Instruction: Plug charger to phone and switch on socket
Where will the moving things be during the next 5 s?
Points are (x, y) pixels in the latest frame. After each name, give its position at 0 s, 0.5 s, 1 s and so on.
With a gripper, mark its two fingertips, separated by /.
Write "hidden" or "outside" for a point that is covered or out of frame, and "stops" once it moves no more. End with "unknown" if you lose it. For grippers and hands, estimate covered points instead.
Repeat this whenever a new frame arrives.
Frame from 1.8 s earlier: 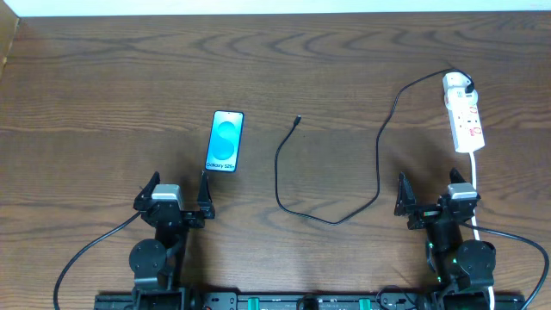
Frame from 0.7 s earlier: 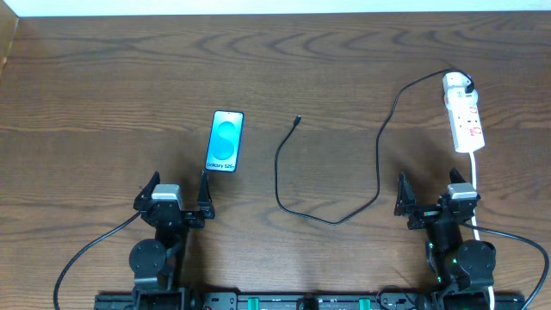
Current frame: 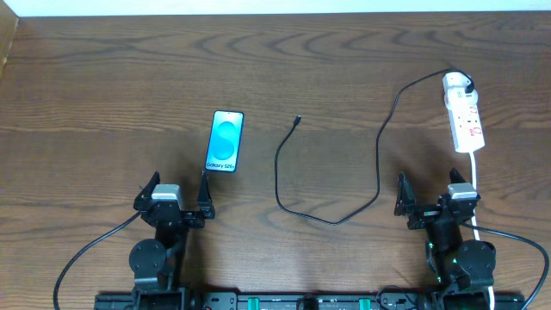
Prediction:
left gripper: (157, 172)/(204, 172) (157, 172)/(204, 172) (157, 172)/(204, 172) (157, 172)/(204, 172) (157, 172)/(204, 172) (157, 172)/(204, 172) (157, 173)/(204, 173) (158, 173)/(205, 173) (160, 155)/(211, 156) (169, 139)/(218, 140) (179, 123)/(225, 124)

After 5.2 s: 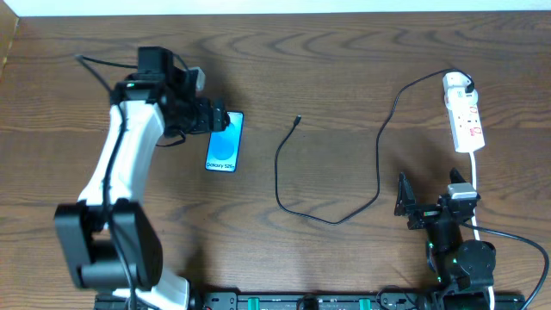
left gripper: (182, 117)/(227, 118) (199, 126)/(240, 126) (205, 129)/(245, 131) (208, 128)/(247, 131) (208, 130)/(242, 132) (207, 131)/(240, 132) (209, 132)/(242, 132) (212, 135)/(244, 135) (209, 140)/(247, 140) (213, 142)/(252, 143) (214, 140)/(252, 141)

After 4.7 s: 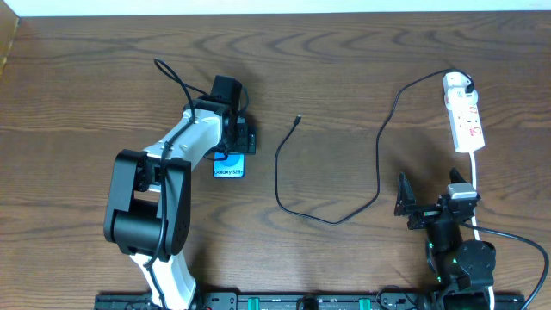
blue-screen Galaxy smartphone: (229, 147) (231, 146) (231, 152) (233, 151) (248, 151) (272, 143) (294, 130) (287, 111) (284, 104) (285, 96) (287, 95)
left gripper: (214, 141)/(254, 142) (214, 140)/(250, 141) (214, 144)/(248, 144) (216, 142)/(250, 141) (236, 142)/(263, 139) (262, 141)/(284, 132) (285, 136)/(305, 122) (277, 122)/(294, 100) (276, 115)/(290, 90) (278, 109)/(290, 82) (283, 111)/(290, 78)
right gripper: (402, 173)/(454, 169) (402, 173)/(454, 169) (402, 173)/(454, 169) (402, 173)/(454, 169) (402, 173)/(454, 169) (402, 173)/(454, 169) (402, 173)/(454, 169) (403, 173)/(454, 168) (400, 173)/(451, 167) (392, 173)/(441, 164) (382, 163)/(427, 156)

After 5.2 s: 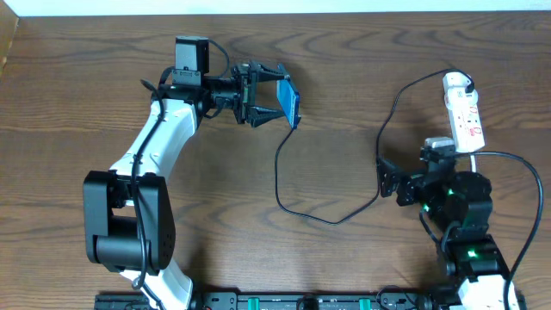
blue-screen Galaxy smartphone: (288, 96) (288, 98) (288, 98) (288, 98) (290, 98) (292, 97) (298, 94) (307, 88) (319, 82) (307, 74) (289, 76)
left gripper: (285, 114)/(290, 77) (286, 114)/(290, 76) (286, 114)/(289, 75) (286, 114)/(289, 75) (285, 115)/(291, 76) (285, 115)/(294, 76) (286, 116)/(295, 76) (287, 117)/(297, 74) (288, 117)/(298, 74) (288, 107)/(297, 68) (281, 86)/(292, 50)
right gripper: (379, 158)/(422, 152) (364, 158)/(402, 155) (359, 144)/(388, 141) (346, 129)/(367, 127) (317, 119)/(335, 117) (288, 109)/(302, 107) (286, 100)/(297, 100) (303, 91)/(311, 95) (323, 82)/(327, 88) (311, 74)/(317, 83) (292, 76)/(300, 84)

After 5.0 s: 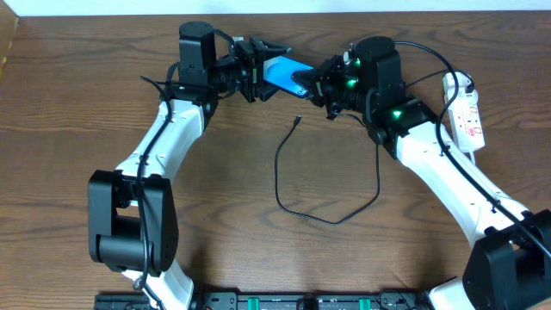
blue-screen Galaxy smartphone: (289, 76) (292, 71) (282, 71) (263, 73) (236, 71) (231, 71) (231, 71) (231, 72) (231, 77) (241, 79) (248, 78)
left gripper: (281, 86)/(292, 50) (279, 78)/(292, 55) (270, 72)/(281, 58) (256, 66)/(263, 58) (229, 64)/(236, 56) (224, 64)/(231, 56) (224, 64)/(231, 56) (225, 64)/(231, 57) (228, 66)/(234, 60) (240, 67)/(244, 63) (247, 66)/(252, 61)
right gripper: (292, 76)/(300, 84) (294, 71)/(302, 83) (296, 71)/(306, 86) (298, 74)/(312, 91) (292, 103)/(305, 114) (287, 122)/(299, 130) (277, 127)/(284, 133) (281, 127)/(285, 131) (292, 117)/(296, 121) (291, 133)/(294, 136) (284, 146)/(287, 149)

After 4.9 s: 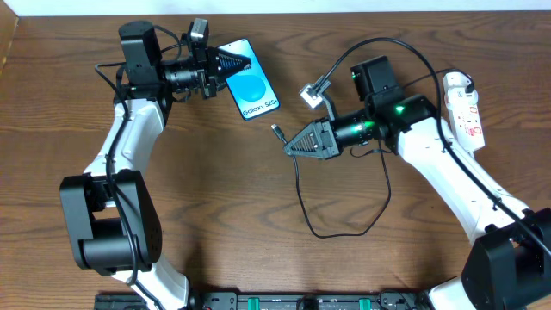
blue-screen Galaxy smartphone: (248, 79) (250, 72) (252, 65) (254, 59) (254, 59) (254, 59) (255, 58) (255, 58) (258, 57) (260, 59) (266, 65)
left gripper: (247, 67)/(251, 63) (248, 60)/(253, 55) (250, 53)/(255, 47) (251, 47)/(257, 41) (251, 47)/(257, 41) (251, 47)/(257, 41) (251, 46)/(257, 40) (251, 46)/(257, 40) (254, 44)/(260, 38) (258, 46)/(264, 41) (267, 52)/(272, 46)
right gripper: (284, 148)/(287, 152) (283, 137)/(286, 141) (283, 127)/(285, 130) (282, 118)/(285, 122) (281, 121)/(283, 124) (279, 123)/(282, 126) (282, 121)/(284, 124) (284, 117)/(287, 121) (282, 115)/(285, 119) (282, 117)/(284, 120) (279, 119)/(281, 123)

